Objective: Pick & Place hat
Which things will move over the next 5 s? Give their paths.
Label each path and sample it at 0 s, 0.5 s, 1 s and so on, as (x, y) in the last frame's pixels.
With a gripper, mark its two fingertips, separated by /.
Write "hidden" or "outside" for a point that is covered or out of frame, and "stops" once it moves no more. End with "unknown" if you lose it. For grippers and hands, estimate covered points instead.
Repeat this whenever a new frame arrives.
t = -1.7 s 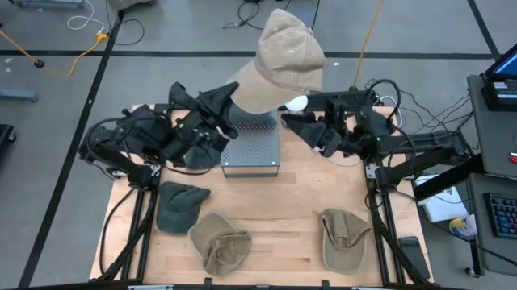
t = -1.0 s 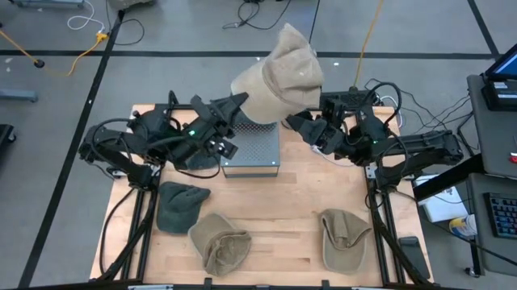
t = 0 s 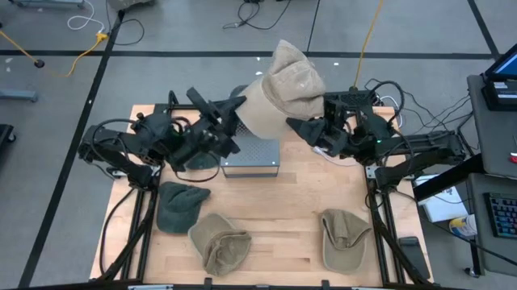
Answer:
tan baseball cap: (282, 93) (304, 107) (318, 155) (308, 168) (305, 172) (302, 175) (303, 173) (274, 156) (263, 154) (258, 156) (255, 157)
robot's left gripper: (246, 97)/(249, 103) (244, 105)/(255, 121) (266, 140)/(266, 153) (271, 156)/(266, 166) (279, 175)/(273, 185) (277, 176)/(276, 179) (275, 177)/(275, 178) (246, 161)/(246, 161) (221, 150)/(221, 150) (216, 157)/(216, 157) (231, 162)/(231, 163)
robot's right gripper: (288, 119)/(288, 119) (319, 131)/(319, 131) (345, 177)/(344, 177) (333, 187)/(333, 187) (329, 190)/(329, 190) (327, 191)/(326, 191) (339, 194)/(333, 191) (370, 191)/(359, 187) (321, 156)/(315, 149) (311, 156)/(306, 149) (305, 149)/(299, 139)

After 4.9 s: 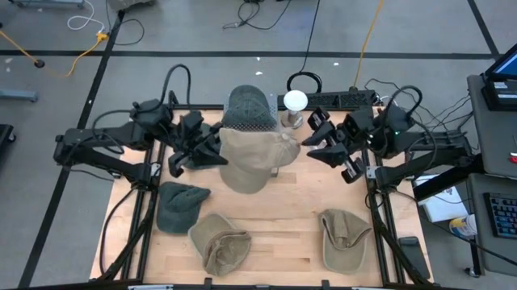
tan baseball cap: (254, 157) (256, 158) (258, 159) (258, 160) (262, 165) (273, 159) (271, 154) (259, 148) (251, 143) (247, 142) (246, 142)
robot's left gripper: (229, 162)/(229, 162) (237, 162)/(236, 162) (237, 164)/(237, 164) (239, 163)/(238, 164) (239, 163)/(238, 164) (225, 157)/(224, 162) (207, 146)/(204, 154) stops
robot's right gripper: (309, 154)/(303, 145) (301, 143)/(298, 131) (290, 147)/(289, 136) (290, 163)/(287, 154) (282, 163)/(282, 163) (286, 153)/(286, 153) (272, 154)/(272, 154) (257, 141)/(257, 141) (250, 134)/(250, 134) (244, 130)/(244, 129) (245, 123)/(245, 122)

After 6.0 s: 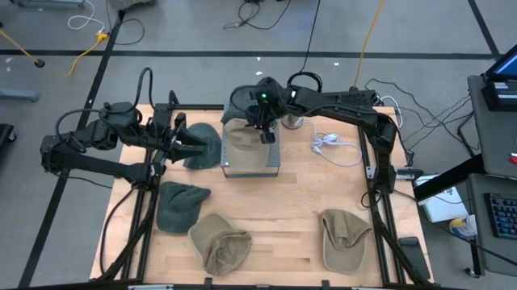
robot's left gripper: (206, 143)/(203, 151) (206, 143)/(203, 152) (206, 143)/(203, 151) (206, 143)/(203, 151) (206, 143)/(203, 151) (215, 146)/(212, 154) (219, 146)/(217, 154) (219, 145)/(215, 152) (218, 147)/(214, 154) (216, 153)/(211, 160) (215, 155)/(210, 162)
robot's right gripper: (245, 126)/(245, 125) (246, 125)/(244, 115) (244, 117)/(243, 107) (246, 118)/(247, 113) (275, 140)/(278, 128) (304, 161)/(310, 149) (311, 195)/(322, 190) (324, 234)/(339, 233) (319, 246)/(334, 246) (317, 246)/(332, 245) (323, 243)/(335, 242)

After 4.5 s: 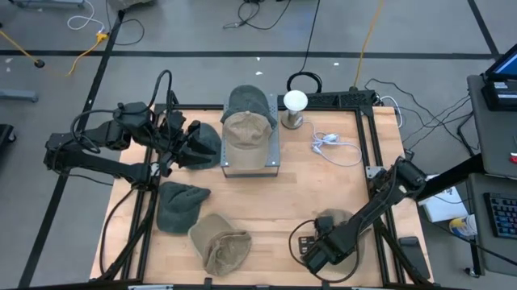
tan baseball cap: (344, 240) (344, 240) (343, 240) (342, 240) (338, 234) (333, 218) (317, 201) (299, 184) (280, 167) (267, 151) (262, 158)
robot's left gripper: (216, 153)/(211, 160) (215, 155)/(210, 162) (215, 156)/(210, 163) (215, 157)/(210, 164) (215, 157)/(210, 164) (215, 155)/(210, 162) (215, 153)/(210, 160) (218, 143)/(214, 150) (218, 134)/(215, 142) (218, 125)/(216, 134) (224, 123)/(224, 133)
robot's right gripper: (317, 246)/(332, 245) (323, 243)/(335, 242) (324, 249)/(332, 249) (330, 253)/(332, 252) (330, 248)/(331, 248) (336, 231)/(337, 231) (339, 222)/(339, 221) (324, 207)/(324, 206) (307, 190)/(307, 189) (297, 172)/(297, 172) (286, 174)/(285, 173)

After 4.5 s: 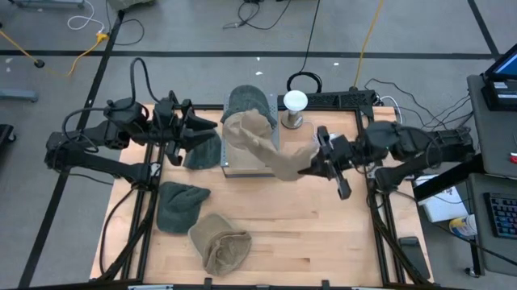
tan baseball cap: (267, 151) (262, 158) (258, 165) (257, 166) (257, 166) (257, 159) (240, 162) (233, 158) (224, 167) (232, 160) (243, 151)
robot's left gripper: (218, 125)/(216, 134) (224, 123)/(224, 133) (226, 141)/(224, 152) (228, 145)/(225, 162) (232, 152)/(230, 164) (231, 156)/(231, 158) (228, 145)/(228, 147) (225, 145)/(225, 145) (219, 158)/(219, 159) (229, 156)/(230, 157) (240, 140)/(240, 141)
robot's right gripper: (297, 172)/(297, 172) (286, 174)/(285, 173) (283, 179)/(282, 178) (282, 179)/(282, 179) (282, 178)/(281, 178) (278, 169)/(278, 168) (293, 171)/(290, 165) (314, 152)/(310, 144) (315, 149)/(311, 140) (315, 150)/(311, 141) (311, 142)/(309, 132)

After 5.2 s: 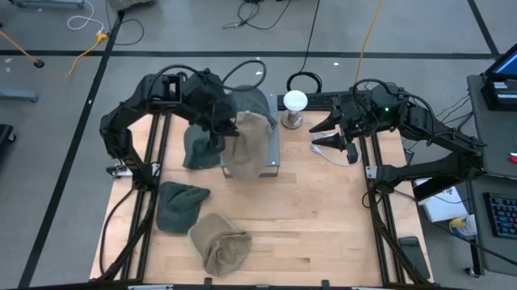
robot's left gripper: (238, 132)/(239, 133) (245, 120)/(246, 122) (248, 110)/(248, 112) (249, 114)/(249, 116) (252, 117)/(252, 118) (256, 119)/(256, 121) (251, 115)/(252, 124) (246, 107)/(250, 119) (229, 101)/(234, 112) (211, 118)/(217, 127) (211, 150)/(216, 156)
robot's right gripper: (311, 142)/(309, 132) (311, 142)/(309, 132) (311, 142)/(309, 132) (308, 147)/(306, 138) (301, 150)/(299, 141) (305, 147)/(303, 138) stops

